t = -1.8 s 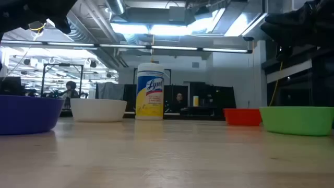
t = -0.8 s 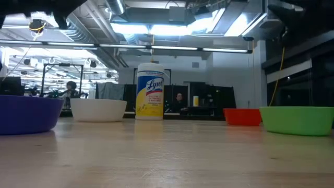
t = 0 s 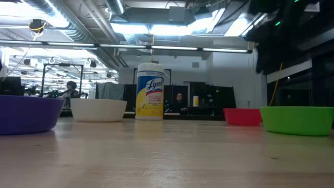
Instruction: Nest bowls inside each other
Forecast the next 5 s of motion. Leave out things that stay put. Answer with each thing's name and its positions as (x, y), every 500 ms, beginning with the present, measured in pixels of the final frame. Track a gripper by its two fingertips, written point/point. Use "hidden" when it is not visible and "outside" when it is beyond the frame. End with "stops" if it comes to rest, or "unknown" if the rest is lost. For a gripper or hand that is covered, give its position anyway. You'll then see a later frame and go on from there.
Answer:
red bowl: (243, 116) (243, 116) (243, 116) (243, 116) (229, 107) (192, 45) (188, 41) (178, 31) (177, 29) (174, 26) (171, 25)
robot's left gripper: outside outside outside outside outside (111, 5)/(112, 4) (147, 10)/(151, 10) (149, 16)/(155, 16) (159, 14)/(165, 13) (158, 17)/(163, 16) (158, 16)/(158, 16)
robot's right gripper: (255, 75)/(263, 77) (242, 92)/(249, 93) (251, 100)/(258, 101) (248, 111)/(254, 111) (243, 118)/(244, 118) (198, 46)/(198, 47) (193, 39)/(193, 39) (182, 29)/(182, 29) (182, 30)/(182, 30) (179, 27)/(179, 27) (176, 25)/(177, 25)

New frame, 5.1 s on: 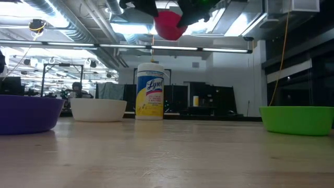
red bowl: (170, 25) (158, 29) (105, 26) (101, 55) (98, 81) (104, 87) (104, 96) (99, 101) hidden hidden hidden
robot's left gripper: (157, 16)/(157, 16) (144, 20)/(144, 20) (96, 18)/(96, 18) (79, 48)/(79, 48) (93, 72)/(93, 72) (97, 80)/(97, 80) (91, 92)/(91, 92) (89, 93)/(90, 93) (89, 99)/(91, 99) (104, 75)/(106, 72) (46, 51)/(45, 47)
robot's right gripper: (173, 22)/(174, 22) outside/(171, 3) outside outside outside outside outside outside outside outside outside

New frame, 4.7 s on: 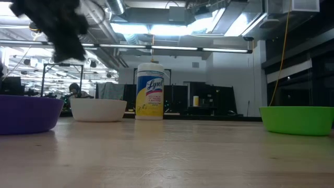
purple bowl: (23, 114) (23, 114) (23, 114) (23, 114) (24, 106) (23, 106) (24, 108) (23, 114) (11, 114) (4, 114) (4, 114)
robot's left gripper: (83, 59)/(84, 54) (32, 63)/(28, 59) (48, 76)/(43, 74) (50, 96)/(44, 95) (56, 102)/(52, 101) (54, 102)/(49, 101) (57, 100)/(52, 99) (61, 98)/(56, 99) (53, 104)/(47, 104) (43, 92)/(35, 90) (27, 96)/(17, 94)

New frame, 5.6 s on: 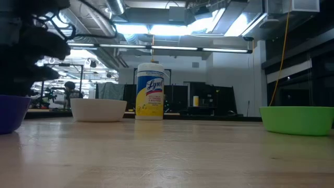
purple bowl: (4, 114) (72, 98) (108, 82) (100, 97) (98, 104) hidden hidden hidden hidden hidden hidden
green bowl: (297, 121) (297, 121) (297, 121) (297, 121) (297, 121) (297, 121) (297, 121) (297, 121) (297, 121) (285, 119) (228, 84)
robot's left gripper: (13, 110)/(2, 109) (82, 91)/(82, 91) (100, 81)/(100, 81) (92, 94)/(92, 94) (91, 101)/(92, 101) (123, 56)/(124, 52) (132, 8)/(133, 5) outside outside outside (114, 11)/(115, 10)
robot's right gripper: outside outside outside outside outside outside (309, 13)/(307, 21) (304, 82)/(305, 91) (293, 100)/(296, 105) (298, 117)/(300, 119) (221, 83)/(221, 83)

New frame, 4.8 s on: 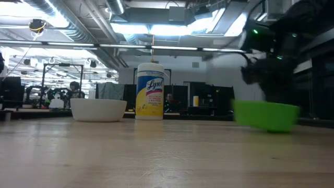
green bowl: (266, 115) (188, 52) (173, 51) (171, 45) (169, 44) (139, 43) (99, 55) (97, 88) (100, 97) (102, 103) (101, 107)
robot's left gripper: (131, 1)/outside (123, 19)/(126, 16) (148, 33)/(155, 28) (156, 32)/(161, 28) (156, 38)/(157, 38) (140, 39)/(140, 39) (83, 51)/(83, 51) (85, 88)/(85, 88) (87, 95)/(87, 95) (89, 95)/(95, 92) (118, 32)/(120, 21)
robot's right gripper: (267, 117)/(267, 117) (194, 53)/(194, 53) (179, 47)/(179, 47) (177, 44)/(177, 44) (176, 44)/(176, 44) outside outside outside outside outside (284, 34)/(279, 48)

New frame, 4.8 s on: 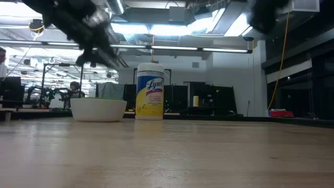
teal bowl: hidden hidden hidden hidden hidden hidden (315, 107) (180, 58) (168, 55) (166, 56) (163, 53)
robot's left gripper: (111, 67)/(117, 60) (120, 7)/outside outside outside outside outside (127, 8)/(130, 1) (126, 28)/(131, 23) (141, 39)/(147, 34) (150, 43)/(155, 37) (148, 53)/(148, 53)
robot's right gripper: (252, 8)/(248, 21) outside outside outside outside outside (315, 116)/(315, 116) (189, 60)/(189, 60) (173, 52)/(173, 52) (171, 50)/(171, 50) (169, 46)/(169, 46)

